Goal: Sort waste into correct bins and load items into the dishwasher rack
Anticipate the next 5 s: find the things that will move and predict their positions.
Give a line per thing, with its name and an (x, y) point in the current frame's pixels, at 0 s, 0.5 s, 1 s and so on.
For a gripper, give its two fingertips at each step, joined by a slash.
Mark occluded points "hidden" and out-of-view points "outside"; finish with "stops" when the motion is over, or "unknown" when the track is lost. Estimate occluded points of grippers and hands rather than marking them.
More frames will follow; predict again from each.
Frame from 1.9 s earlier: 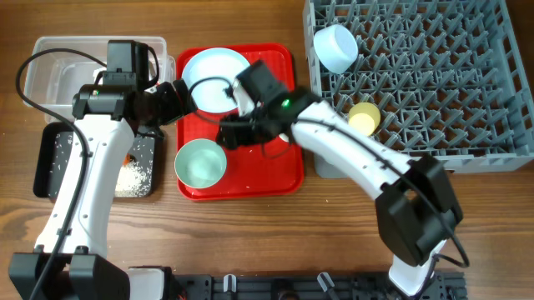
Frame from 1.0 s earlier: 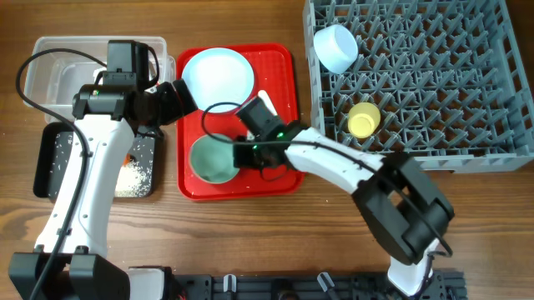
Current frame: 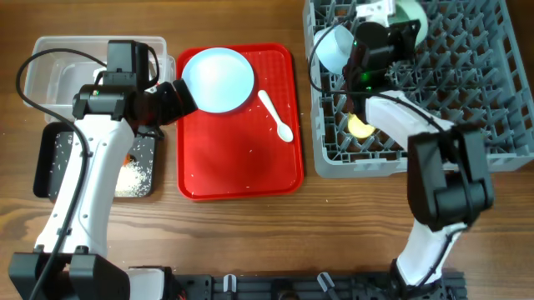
green bowl: (406, 18) (395, 27) (377, 41) (373, 43) stops
light blue plate: (218, 80) (218, 80) (218, 80) (218, 80) (218, 80) (221, 78) (239, 65) hidden hidden hidden (431, 52)
right gripper: (411, 25)/(418, 28) (398, 33)/(404, 38) (391, 16)/(395, 44) (314, 95)/(304, 80) (253, 91)/(247, 67) (244, 87)/(245, 80) (269, 72)/(271, 66) (377, 42)/(385, 39) (434, 30)/(445, 30) (359, 70)/(361, 59) (268, 122)/(262, 98)

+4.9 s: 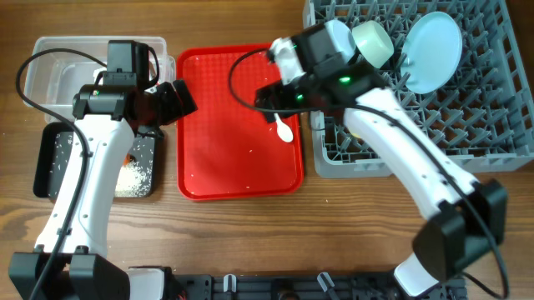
white plastic spoon: (276, 117) (276, 117) (279, 122) (355, 92) (377, 84) (365, 91) stops
left gripper: (182, 81)/(196, 108) (182, 81)/(196, 108) (182, 81)/(196, 108) (182, 81)/(196, 108) (182, 81)/(196, 108) (182, 81)/(196, 108) (182, 81)/(196, 108) (182, 81)/(196, 108) (182, 81)/(196, 108) (157, 113)/(187, 126) (133, 145)/(179, 143)
right gripper: (267, 120)/(257, 93) (271, 129)/(280, 116) (276, 133)/(285, 129) (353, 96)/(355, 90) (379, 95)/(377, 79) (373, 117)/(367, 85) (366, 107)/(409, 103) (356, 161)/(402, 150) (351, 163)/(398, 152) stops

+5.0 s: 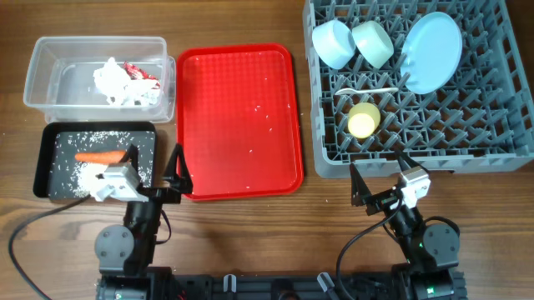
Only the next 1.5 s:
left gripper: (133, 145)/(179, 143) (141, 154)/(184, 152) (144, 158)/(185, 155) (144, 158)/(185, 155)

